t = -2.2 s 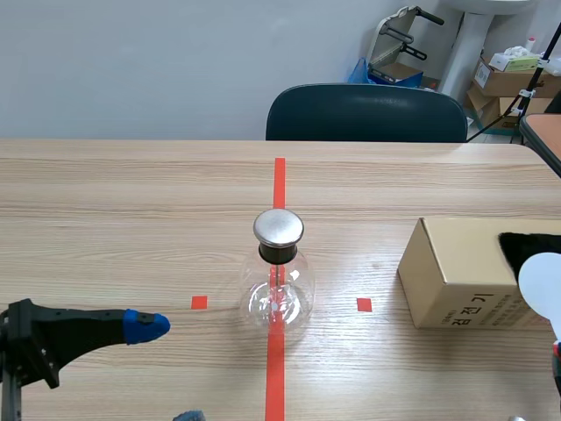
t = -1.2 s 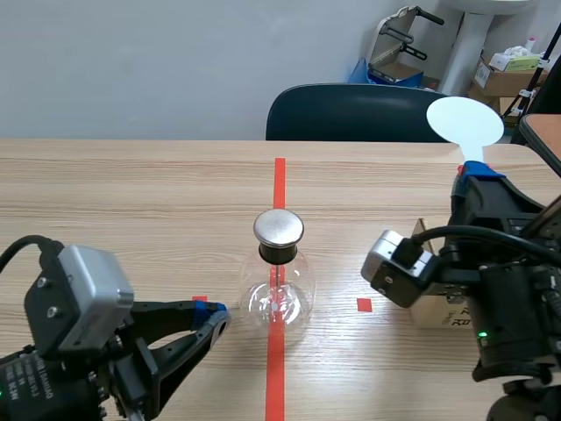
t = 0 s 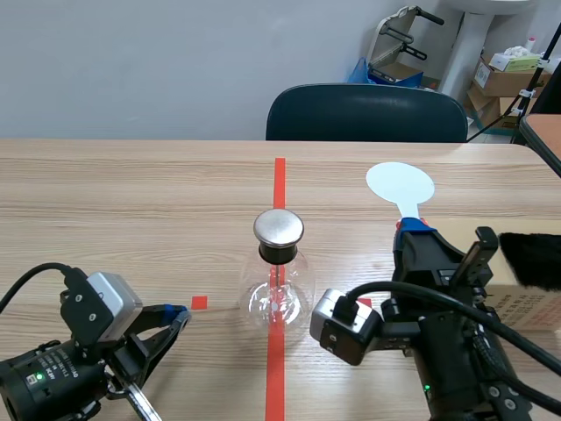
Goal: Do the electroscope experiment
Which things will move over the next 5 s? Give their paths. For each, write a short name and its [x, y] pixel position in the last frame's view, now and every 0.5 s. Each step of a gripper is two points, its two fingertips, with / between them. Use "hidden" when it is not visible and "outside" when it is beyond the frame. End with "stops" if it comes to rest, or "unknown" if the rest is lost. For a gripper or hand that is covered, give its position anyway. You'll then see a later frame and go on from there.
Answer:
white paddle with red tape: [403, 195] [398, 197] [397, 196] [398, 196] [398, 196] [399, 196] [399, 196] [399, 196] [399, 196] [399, 196] [366, 203]
robot's left gripper: [191, 321]/[191, 321] [208, 327]/[208, 327] [205, 321]/[205, 321] stops

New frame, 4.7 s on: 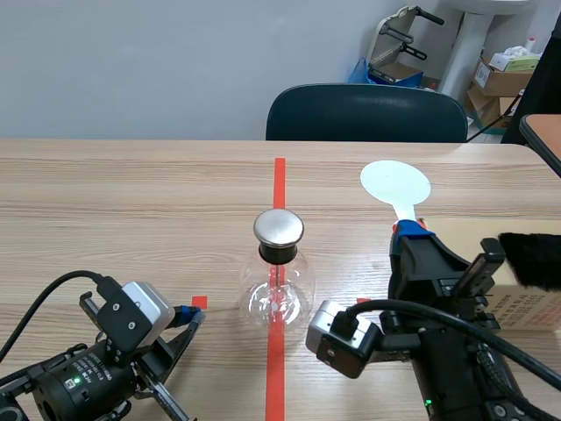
white paddle with red tape: [399, 196] [343, 209] [292, 224] [314, 217] [336, 210] [344, 208] [352, 206] [307, 220] [316, 222] [370, 213] [424, 204]
robot's right gripper: [400, 227]/[401, 226] [365, 237]/[366, 236] [306, 258]/[306, 257] [299, 261]/[299, 260] [347, 241]/[348, 240] [420, 232]/[420, 231] [373, 235]/[373, 234] [306, 258]/[306, 257] [299, 262]/[300, 261] [332, 247]/[332, 246] [421, 232]/[421, 231]

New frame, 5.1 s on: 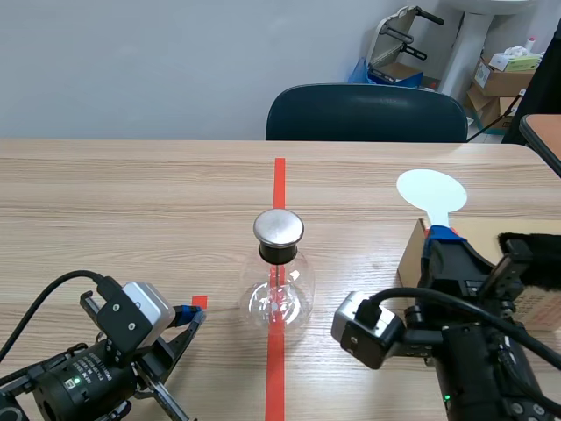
white paddle with red tape: [435, 203] [445, 203] [446, 203] [446, 203] [410, 209] [350, 217] [299, 225] [287, 232] stops
robot's right gripper: [434, 233]/[435, 231] [444, 233]/[444, 232] [443, 233]/[444, 232] [443, 233]/[444, 232] [443, 233]/[444, 232] [379, 237]/[380, 236] [310, 262]/[310, 261] [304, 265]/[304, 264] stops

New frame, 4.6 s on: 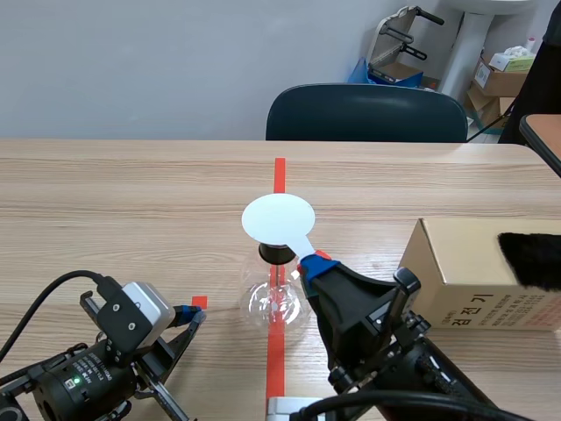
white paddle with red tape: [287, 232] [287, 232] [287, 232] [287, 232] [287, 232] [336, 216] [399, 205] [427, 204] [365, 213] [302, 221] [287, 224]
robot's right gripper: [304, 265]/[304, 264] [304, 265]/[304, 264] [304, 265]/[304, 264] [304, 265]/[304, 264] [304, 265]/[304, 264] [341, 247]/[341, 246] [421, 232]/[422, 231] [423, 232]/[423, 231] [351, 239]/[351, 238] [312, 256]/[312, 255] [305, 261]/[305, 260]

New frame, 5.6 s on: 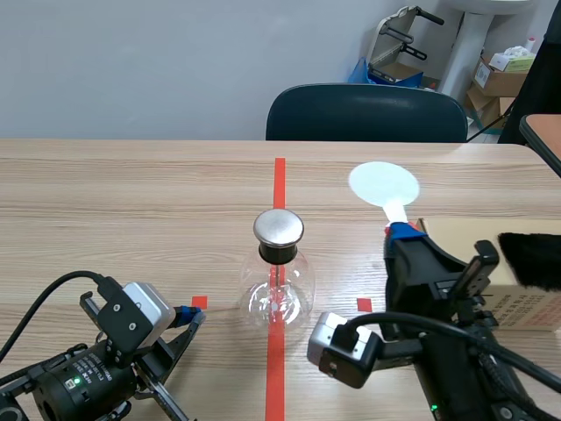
white paddle with red tape: [388, 196] [376, 198] [351, 204] [305, 219] [285, 227] [293, 223] [376, 209] [442, 198] stops
robot's right gripper: [392, 230]/[393, 228] [435, 227]/[436, 226] [358, 237]/[358, 236] [315, 255]/[315, 254] [303, 263]/[303, 262] [312, 258]/[312, 257] [405, 230]/[406, 229] [439, 229]/[440, 228] stops

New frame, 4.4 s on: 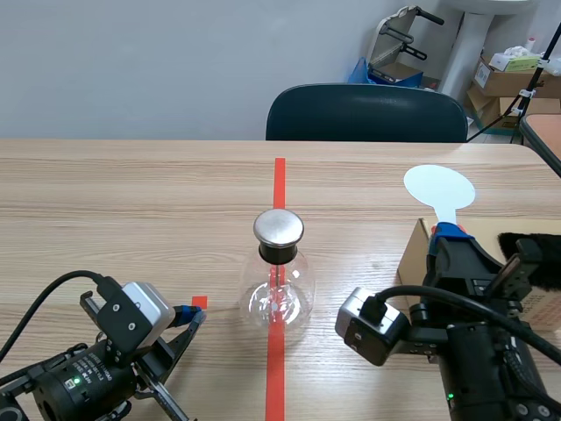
white paddle with red tape: [442, 198] [442, 198] [442, 198] [439, 215] [455, 240] [473, 247] [473, 261] [476, 268] [479, 275] stops
robot's left gripper: [205, 320]/[205, 320] [205, 320]/[205, 320] [205, 320]/[205, 320] [188, 318]/[188, 318] [154, 341]/[179, 383] [144, 334]/[174, 402] [116, 334]/[140, 419] [125, 355]/outside [127, 358]/outside stops
robot's right gripper: [439, 229]/[440, 228] [439, 229]/[440, 228] [439, 229]/[440, 228] [433, 230]/[434, 228] [467, 279]/[468, 278] [485, 275]/[486, 274] [493, 287]/[494, 286] [493, 303]/[493, 301] [481, 317]/[506, 285] [472, 329]/[519, 268] [472, 329]/[519, 268]

